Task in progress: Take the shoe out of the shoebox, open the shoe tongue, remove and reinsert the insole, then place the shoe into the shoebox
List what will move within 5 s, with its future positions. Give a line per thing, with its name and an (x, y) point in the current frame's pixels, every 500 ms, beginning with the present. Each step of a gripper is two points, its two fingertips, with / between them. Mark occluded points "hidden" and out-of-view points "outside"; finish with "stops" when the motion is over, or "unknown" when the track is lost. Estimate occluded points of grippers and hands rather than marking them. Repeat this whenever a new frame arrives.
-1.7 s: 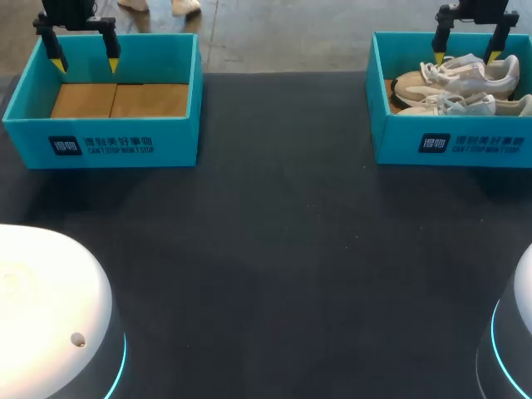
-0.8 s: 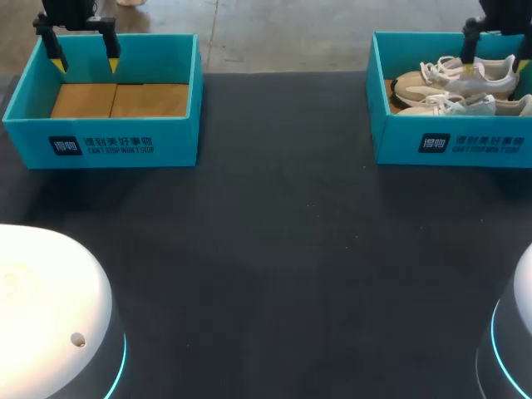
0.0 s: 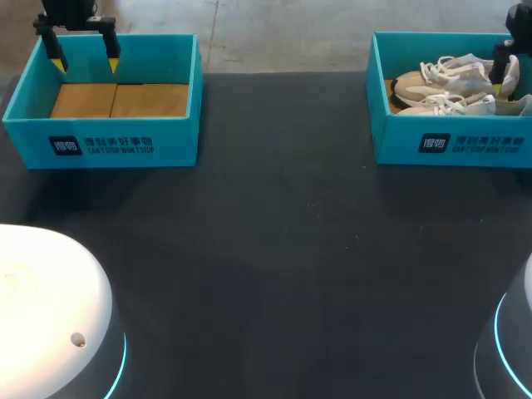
white sneaker: (465, 119) (465, 119) (465, 119) (465, 119) (465, 119) (465, 116) (464, 115) (465, 104) (470, 83) (475, 60) (458, 50)
robot's right gripper: (498, 93)/outside (506, 99)/outside (510, 106)/outside (514, 113)/outside (510, 123)/outside (513, 129)/(530, 128) (521, 129)/(528, 129) (523, 115)/(530, 114) outside outside outside

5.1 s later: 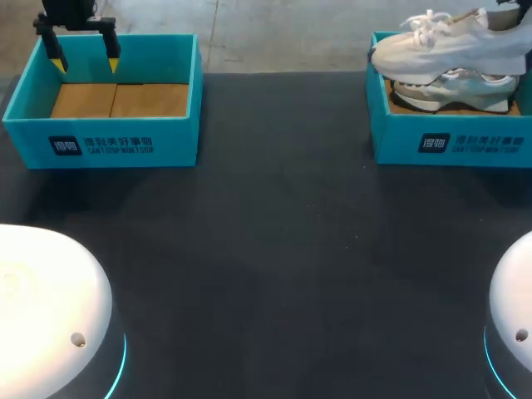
white sneaker: (454, 48) (418, 75) (379, 110) (347, 146) (327, 177) (317, 192) (314, 202) (308, 220) (301, 237) (299, 244) (298, 248)
robot's right gripper: outside (501, 67)/(510, 65) (463, 102)/(473, 99) (430, 133)/(439, 131) (409, 165)/(418, 163) (395, 188)/(404, 186) (394, 188)/(403, 186) (381, 214)/(390, 212) (376, 229)/(384, 228) (371, 240)/(379, 239) (369, 243)/(377, 241)

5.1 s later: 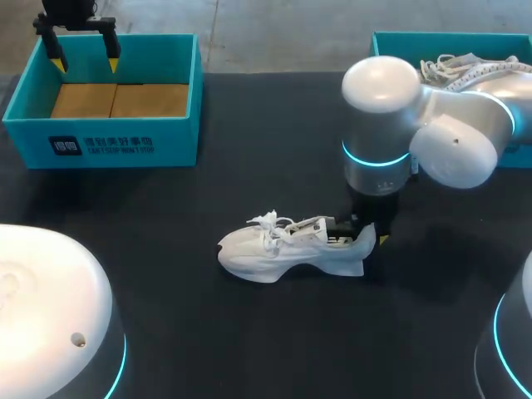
robot's right gripper: (369, 243)/(376, 241) (353, 244)/(384, 238) (343, 225)/(388, 218) (349, 203)/(394, 193) (371, 201)/(406, 177) (392, 207)/(412, 177) (398, 207)/(417, 179) (404, 222)/(412, 191) (435, 230)/(440, 195) (453, 231)/(450, 196) (449, 243)/(446, 207)

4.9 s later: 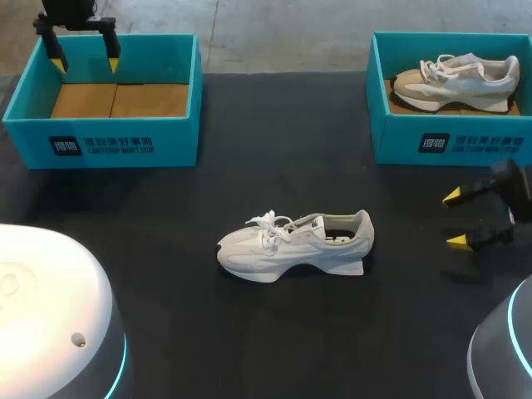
robot's right gripper: (449, 239)/(446, 203) (449, 242)/(446, 207) (448, 242)/(444, 206) (427, 254)/(426, 217) (402, 255)/(402, 219) (378, 259)/(379, 223) (356, 261)/(358, 226) (342, 260)/(344, 225) (340, 264)/(342, 229) stops

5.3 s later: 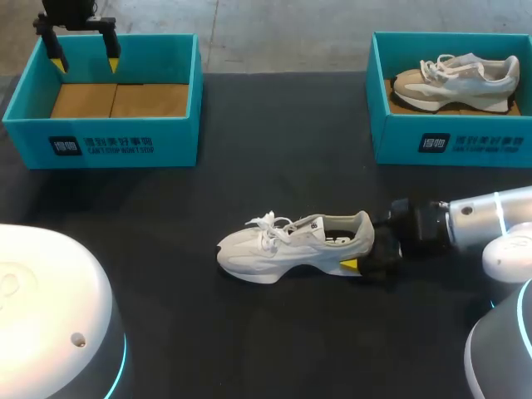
robot's left gripper: (68, 69)/(112, 68) (115, 94)/(158, 83) (159, 110)/(204, 100) (203, 134)/(249, 130) (237, 156)/(284, 156) (239, 155)/(286, 155) (260, 177)/(308, 178) (286, 202)/(333, 207) (291, 216)/(336, 223) (291, 221)/(334, 230) (284, 225)/(327, 234)

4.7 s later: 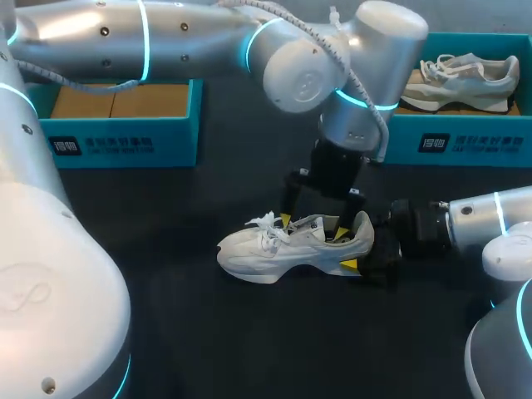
robot's left gripper: (288, 223)/(332, 233) (279, 225)/(322, 235) (271, 223)/(314, 233) (268, 225)/(304, 232) (278, 226)/(288, 227) (269, 226)/(271, 226) (247, 229)/(249, 228) (238, 241)/(240, 240) (232, 235)/(248, 229) (227, 207)/(268, 200) (263, 185)/(275, 188)

